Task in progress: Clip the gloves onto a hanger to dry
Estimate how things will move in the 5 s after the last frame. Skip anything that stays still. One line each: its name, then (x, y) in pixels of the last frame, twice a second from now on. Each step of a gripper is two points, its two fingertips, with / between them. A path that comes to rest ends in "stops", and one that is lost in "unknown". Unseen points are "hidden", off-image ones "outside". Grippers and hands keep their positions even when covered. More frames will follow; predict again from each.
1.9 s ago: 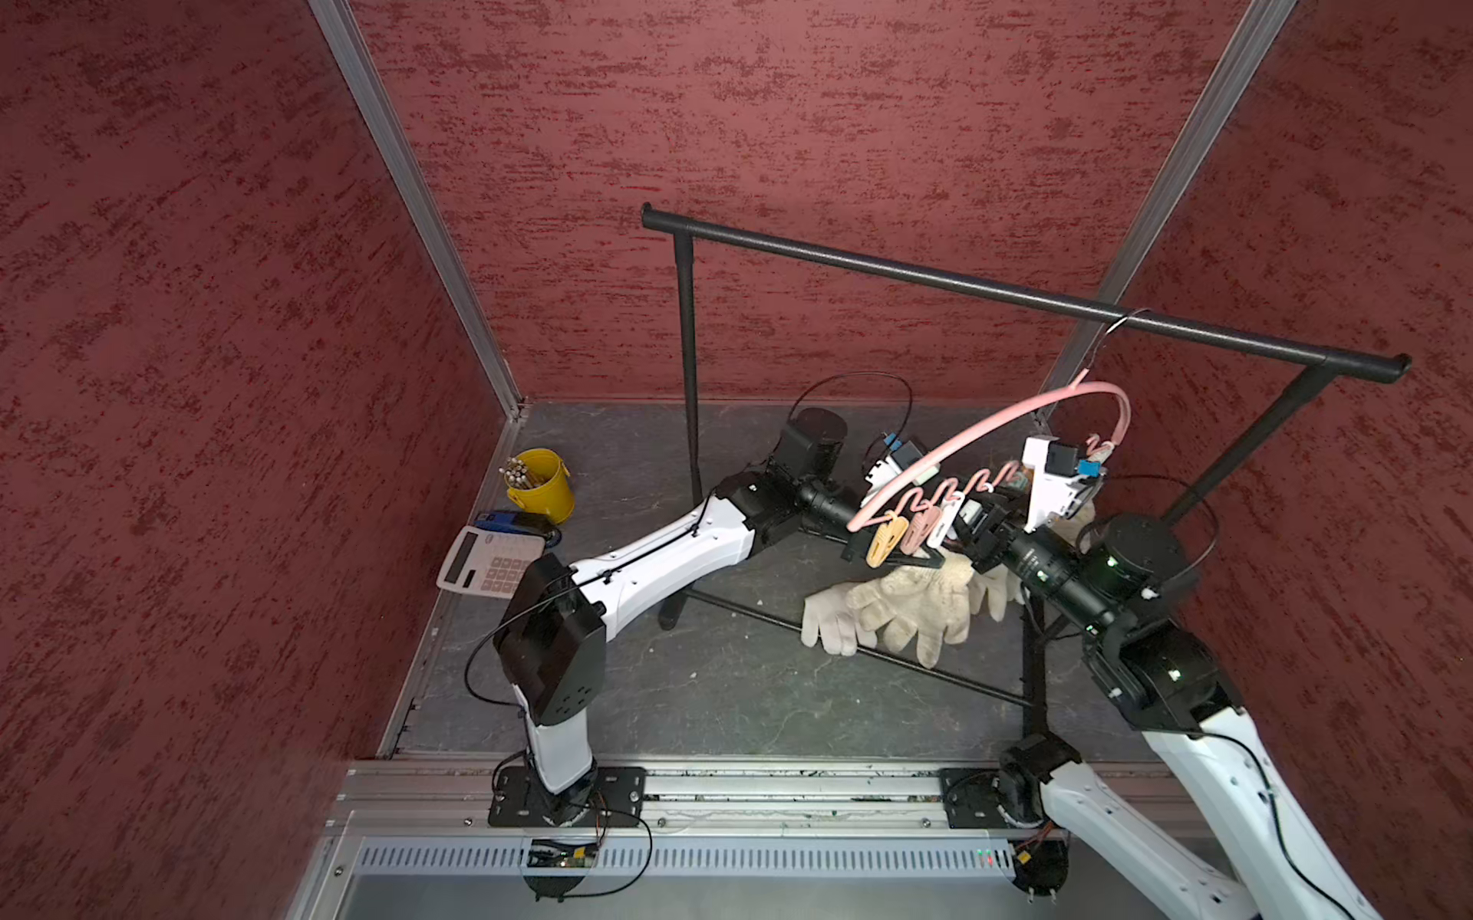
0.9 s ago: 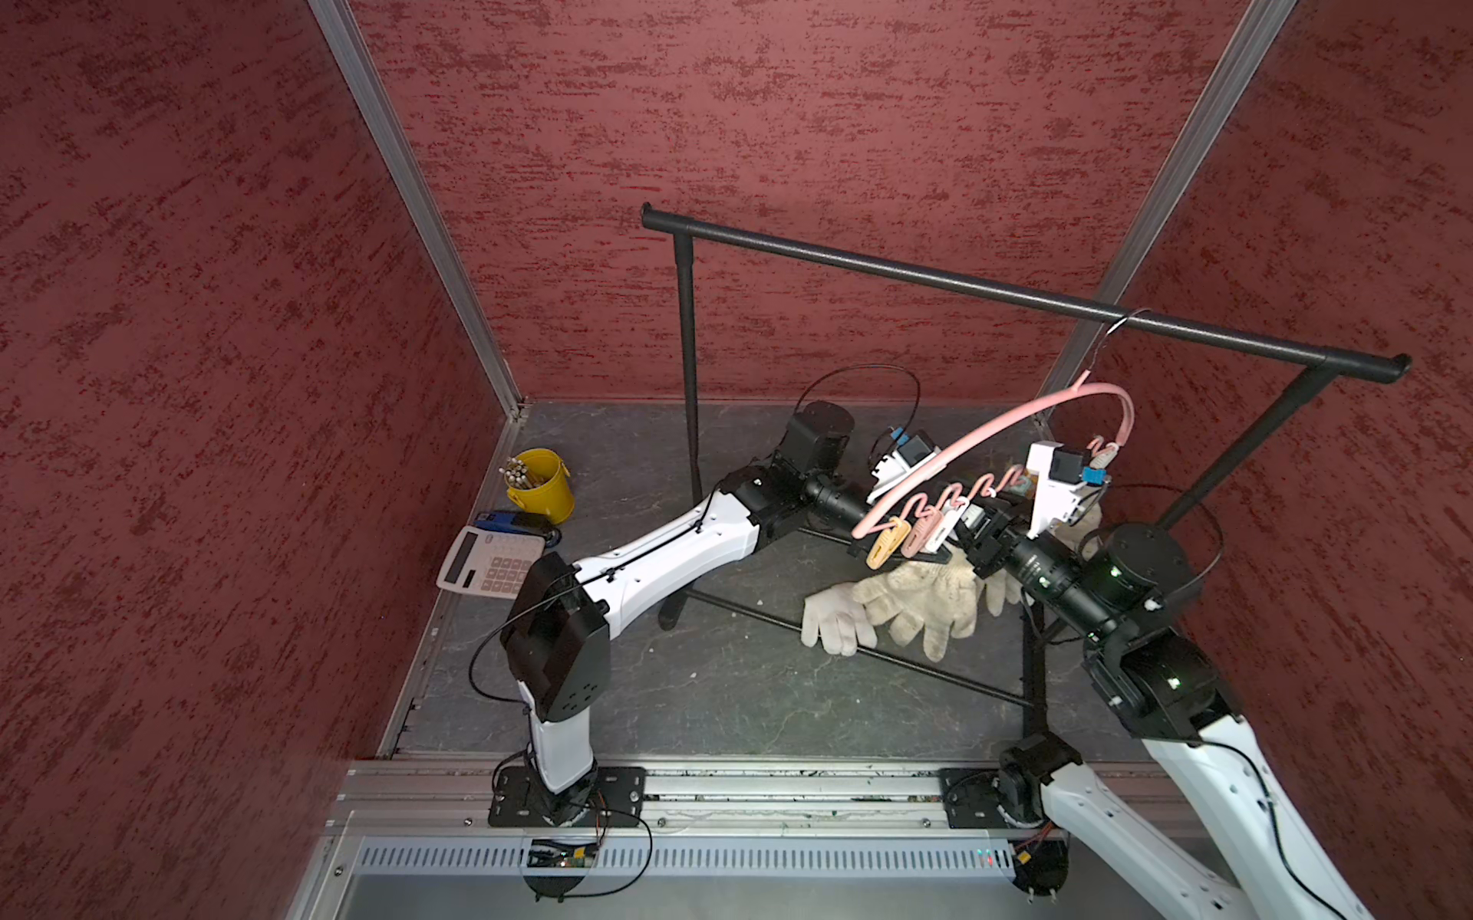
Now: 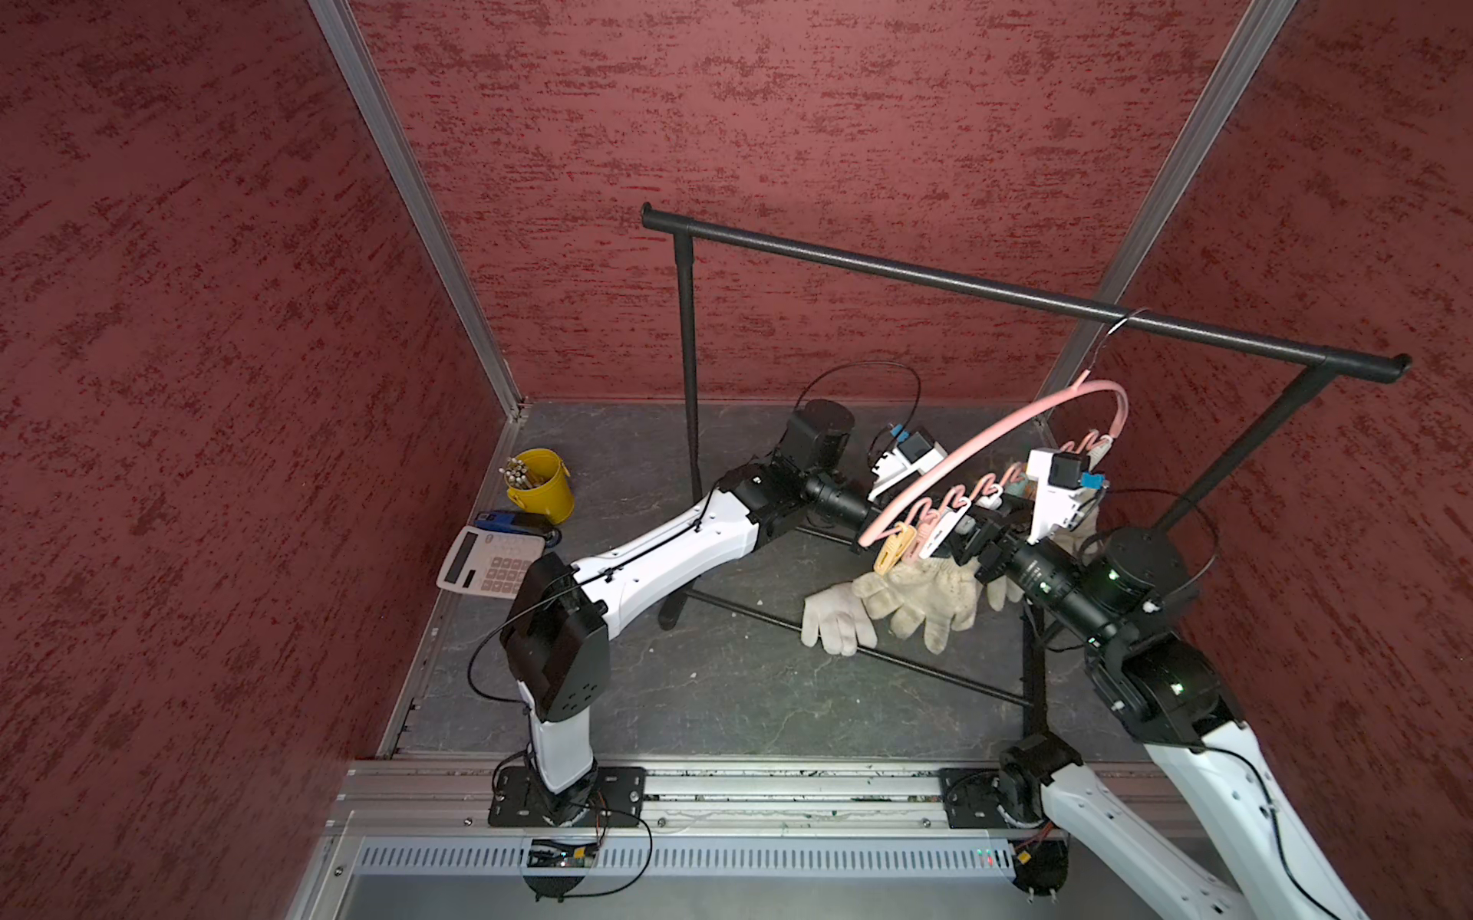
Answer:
pink clip hanger: (1006, 462) (1008, 465) (1010, 467) (1012, 470) (1010, 469) (1013, 462) (1022, 457) (1031, 451) (1039, 449) (1047, 463) (1053, 470)
robot's right gripper: (931, 496)/(958, 489) (967, 511)/(997, 505) (984, 524)/(1003, 525) (969, 517)/(987, 521) (962, 514)/(980, 519) (963, 497)/(983, 503) (980, 477)/(999, 483) (978, 476)/(992, 479) (990, 467)/(1002, 470) (996, 490)/(1015, 494) (1002, 502)/(1019, 508)

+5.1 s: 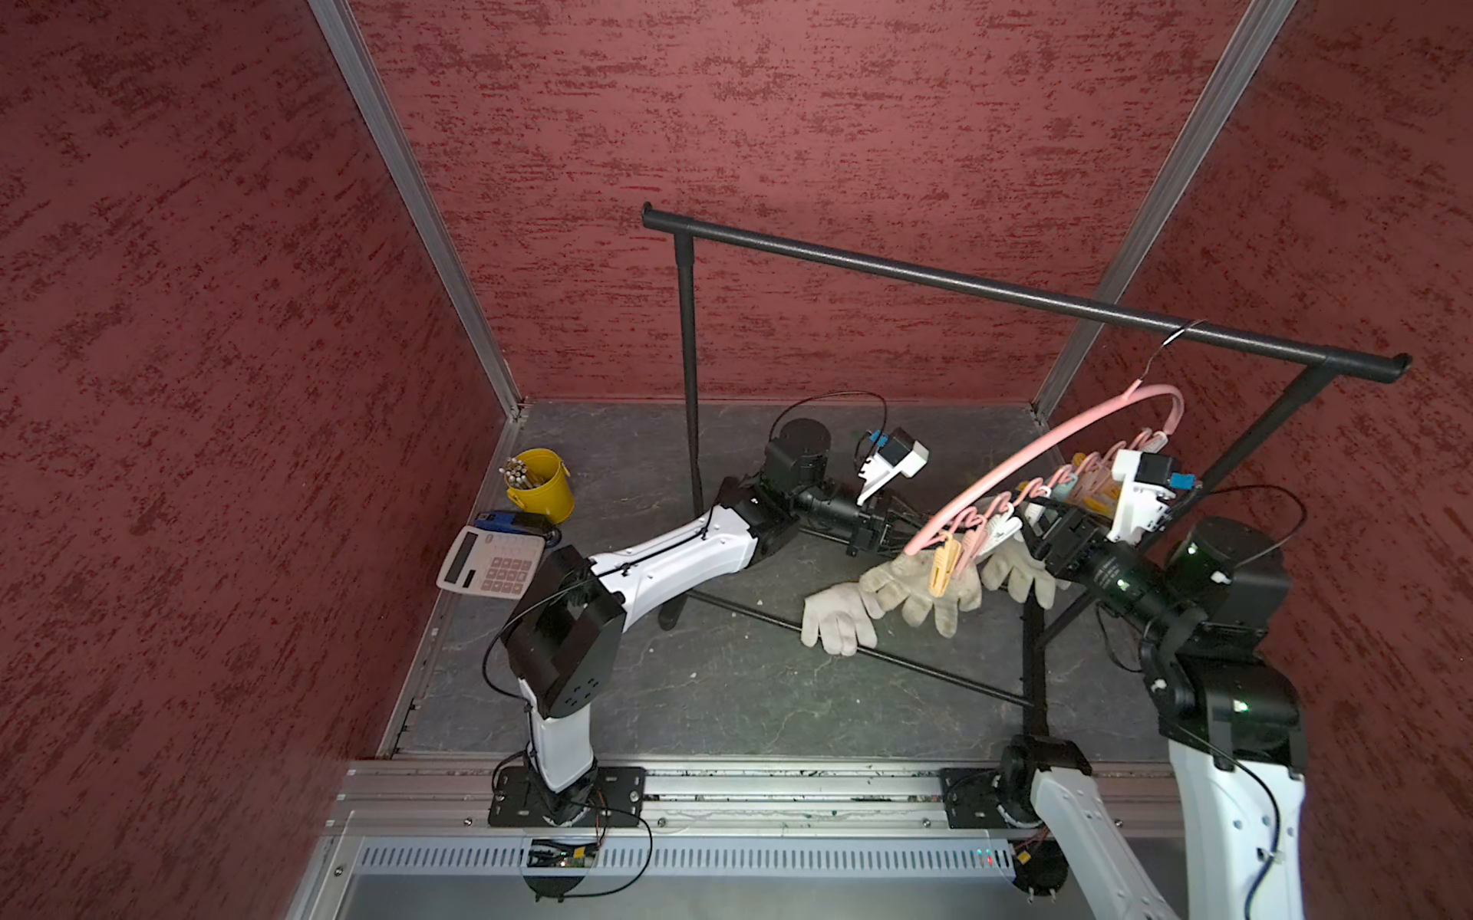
pink clip hanger: (1054, 467) (1064, 445) (1070, 446) (1070, 451) (1066, 457) (1068, 458) (1062, 462) (1063, 462) (1061, 466) (1075, 493) (1096, 504)
beige work glove with dark cuff: (928, 584) (932, 584) (946, 570) (962, 573) (976, 569) (974, 564) (974, 552) (972, 558) (979, 567) (1024, 598) (1017, 595)
robot's left gripper: (943, 542)/(943, 543) (945, 544)/(945, 545) (959, 531)/(959, 532) (978, 526)/(978, 527) (994, 529)/(994, 530) (995, 525)/(995, 526) (994, 510)/(994, 511) (991, 524)/(991, 525) (985, 520)/(986, 530) (880, 458)/(894, 467) (828, 462)/(845, 468)
robot's right gripper: (1010, 494)/(1029, 501) (1018, 466)/(1035, 469) (1023, 467)/(1031, 468) (1024, 477)/(1032, 477) (1015, 484)/(1023, 484) (1012, 488)/(1020, 488) (1009, 490)/(1017, 490) (1013, 490)/(1022, 490) (1002, 497)/(1027, 498) (1033, 516)/(1072, 529) (1117, 541)/(1152, 567)

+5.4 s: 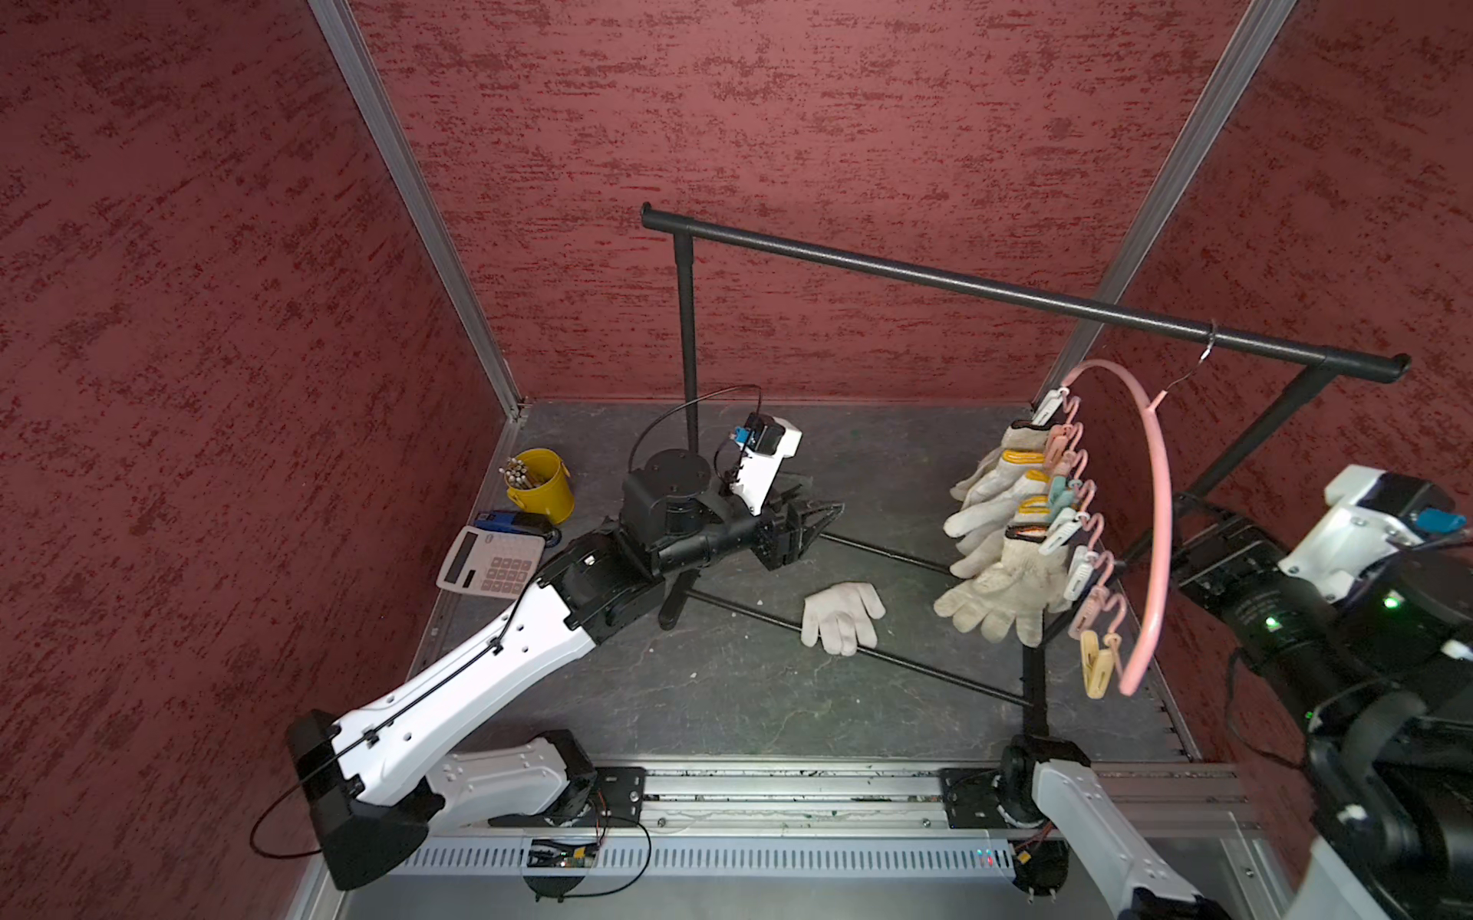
pink clip hanger: (1112, 511) (1103, 509) (1114, 494) (1104, 474) (1024, 445) (901, 396) (874, 395) (943, 446) (921, 446) (895, 449) (889, 457)
beige work glove with dark cuff: (1006, 589) (1002, 597) (1038, 572) (1023, 548) (969, 512) (852, 462) (866, 488) (872, 569) (882, 539) (833, 545) (840, 559)
robot's left gripper: (814, 483)/(841, 507) (792, 498)/(819, 524) (790, 503)/(817, 528) (793, 509)/(819, 533) (803, 509)/(828, 532) (802, 503)/(828, 524) (717, 472)/(772, 492) (727, 501)/(771, 508) (730, 511)/(777, 516) (748, 587)/(792, 589) (763, 602)/(802, 595)
robot's right gripper: (1171, 495)/(1207, 521) (1149, 422)/(1179, 443) (1109, 456)/(1113, 458) (1080, 447)/(1083, 449) (1046, 408)/(1049, 410) (873, 386)/(876, 387) (895, 425)/(923, 435) (1079, 452)/(1090, 466) (1118, 454)/(1121, 476) (940, 561)/(956, 582) (885, 603)/(906, 630)

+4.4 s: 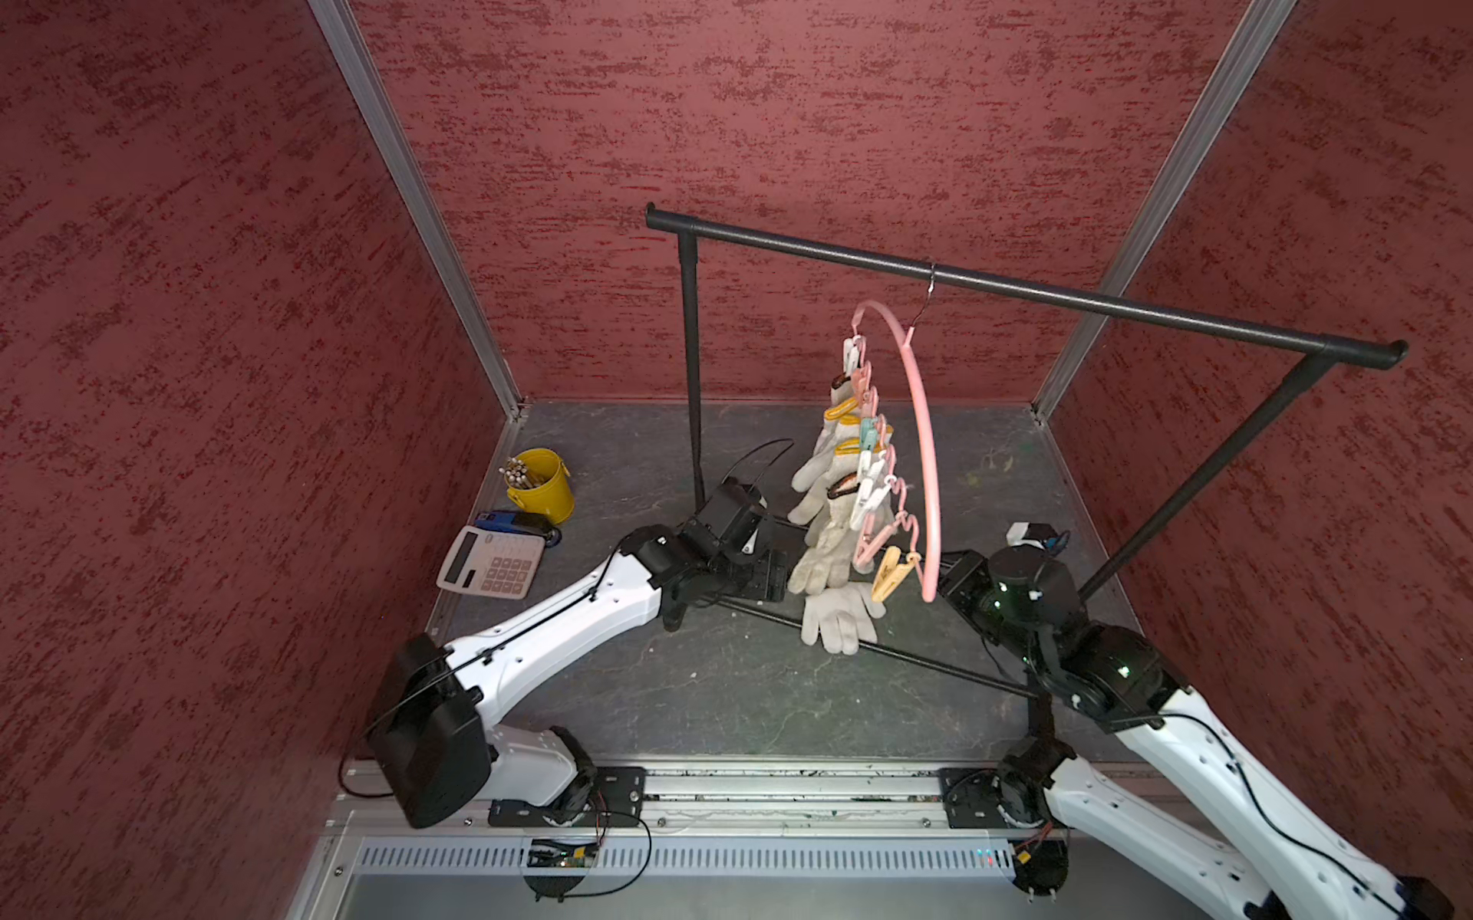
pink clip hanger: (895, 446) (893, 460) (873, 444) (855, 432) (865, 439) (871, 448) (879, 455) (875, 453) (879, 455) (870, 449) (870, 446)
beige work glove with dark cuff: (831, 540) (840, 563) (840, 539) (835, 531) (842, 530) (831, 546) (819, 547) (861, 531) (838, 536) (849, 531) (858, 540)
white work glove with yellow cuff: (842, 616) (842, 616) (839, 616) (838, 615) (843, 603) (855, 606) (824, 616) (799, 672) stops
robot's left gripper: (743, 573)/(788, 578) (763, 603)/(803, 596) (757, 595)/(796, 587) (753, 591)/(793, 583) (753, 591)/(792, 582) (776, 579)/(807, 565) (769, 576)/(796, 557) (728, 583)/(761, 563) (702, 642)/(732, 605) (724, 716)/(737, 668) (767, 677)/(776, 640)
robot's right gripper: (934, 556)/(952, 576) (888, 591)/(909, 618) (861, 592)/(885, 617) (842, 584)/(868, 602) (862, 581)/(863, 582) (871, 561)/(872, 562) (838, 607)/(838, 607) (836, 629)/(854, 636) (858, 622)/(882, 632) (863, 608)/(887, 617) (866, 612)/(892, 619)

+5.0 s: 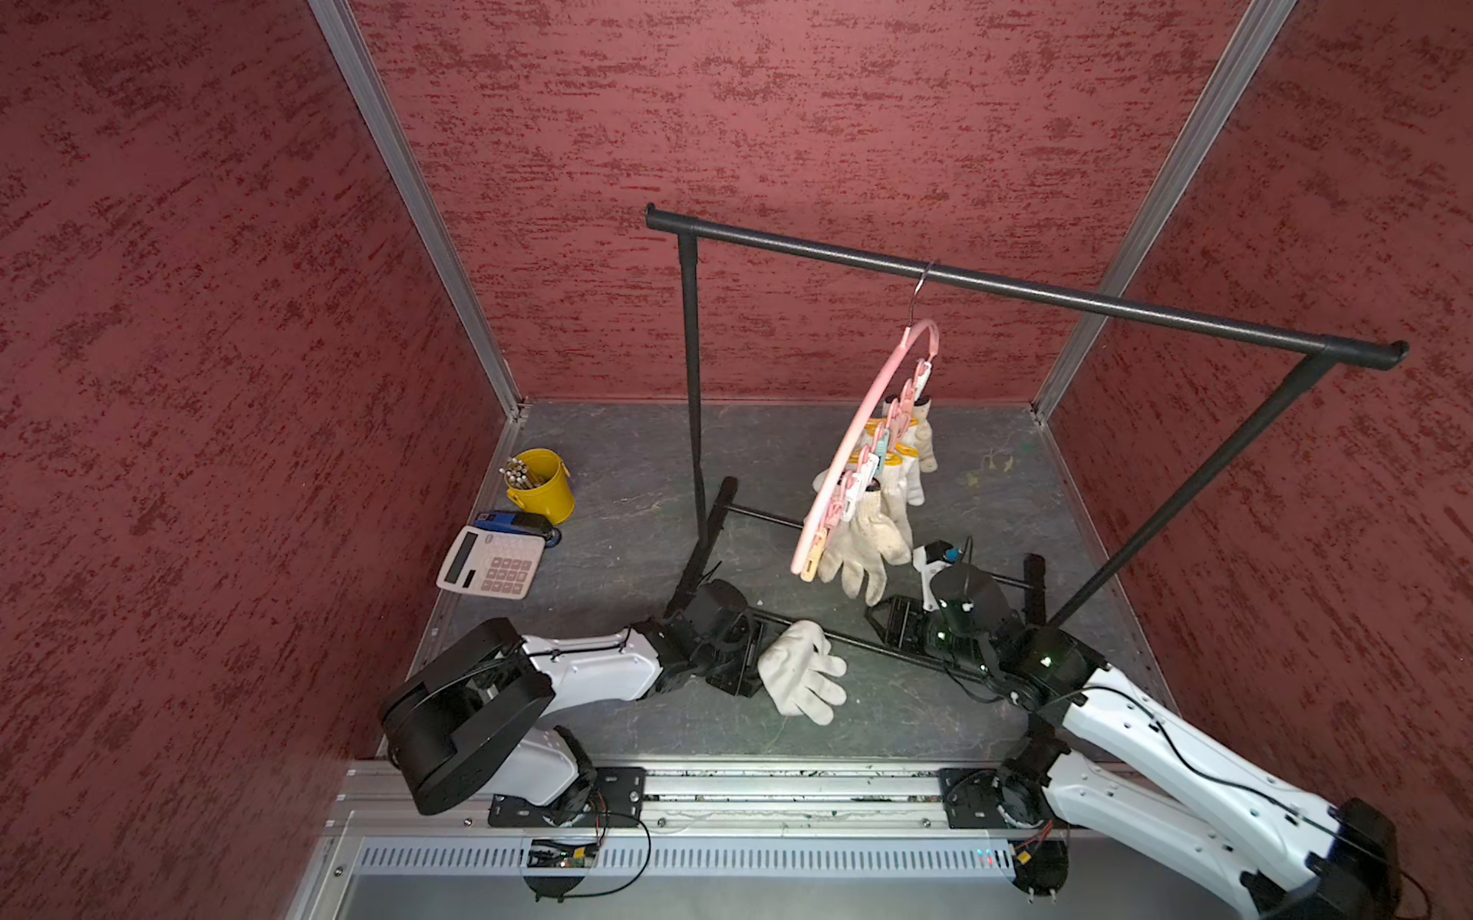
white work glove with yellow cuff: (801, 669) (808, 672) (777, 641) (747, 611) (762, 561) (780, 536) (796, 520) (796, 520) (796, 520) (794, 524) (788, 544)
robot's left gripper: (767, 677)/(776, 640) (779, 640)/(779, 639) (763, 570)/(764, 570) (732, 586)/(733, 588) (761, 533)/(762, 534) (778, 502)/(778, 503) (792, 485)/(793, 486) (792, 485)/(793, 486) (791, 486)/(792, 487) (791, 486)/(792, 487) (791, 516)/(792, 518)
robot's right gripper: (866, 612)/(892, 619) (867, 609)/(894, 615) (885, 593)/(907, 597) (849, 601)/(857, 600) (888, 519)/(895, 513) (846, 506)/(859, 501) (828, 501)/(843, 497) (826, 485)/(839, 481) (824, 476)/(839, 471) (829, 471)/(840, 467) (840, 469)/(847, 466)

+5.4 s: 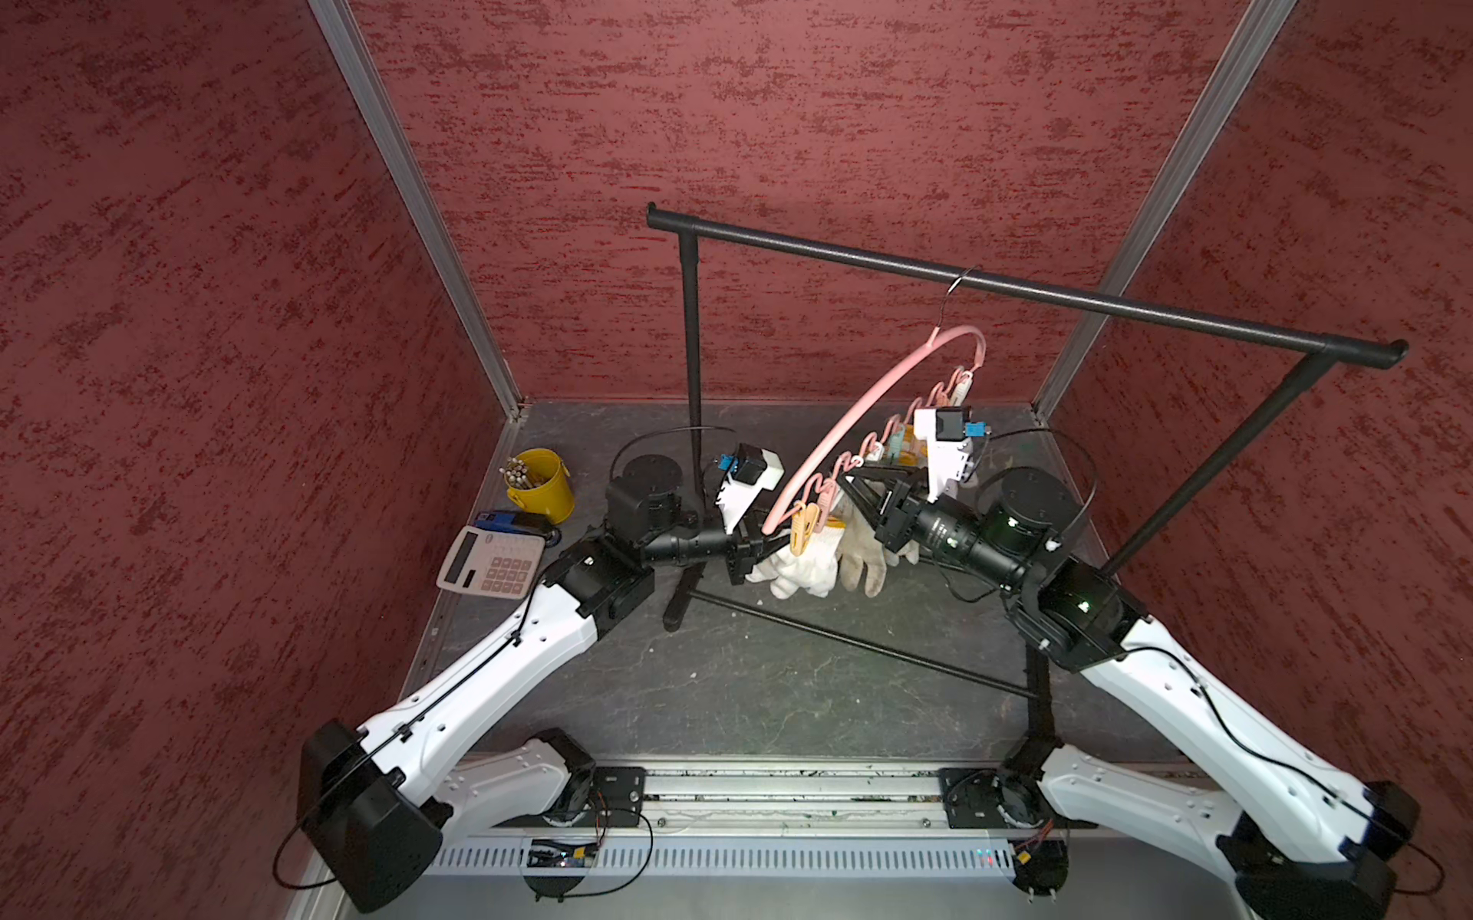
pink clip hanger: (877, 428) (888, 427) (896, 426) (900, 433) (905, 446) (915, 445) (927, 449) (936, 450) (934, 439) stops
beige work glove with dark cuff: (863, 540) (872, 538) (882, 544) (886, 544) (893, 547) stops
white work glove with yellow cuff: (801, 559) (810, 553) (811, 550) (811, 546) (806, 543) (806, 544) (810, 546) (818, 547) (818, 546) (822, 534) (833, 513)
robot's left gripper: (810, 526)/(811, 527) (822, 521)/(822, 522) (820, 515)/(821, 516) (822, 512)/(822, 513) (822, 511)/(823, 513) (822, 512)/(823, 513) (827, 514)/(827, 515) (832, 516)/(832, 517) (832, 515)/(832, 516) (831, 504)/(831, 505) (844, 471)/(845, 473)
robot's right gripper: (841, 468)/(846, 466) (849, 469)/(851, 469) (858, 478)/(870, 472) (862, 504)/(875, 500) (837, 490)/(852, 488) (860, 481)/(871, 478) (869, 481)/(876, 480) (884, 502)/(898, 498) (897, 530)/(907, 523) (891, 520)/(905, 516) (877, 496)/(894, 495)

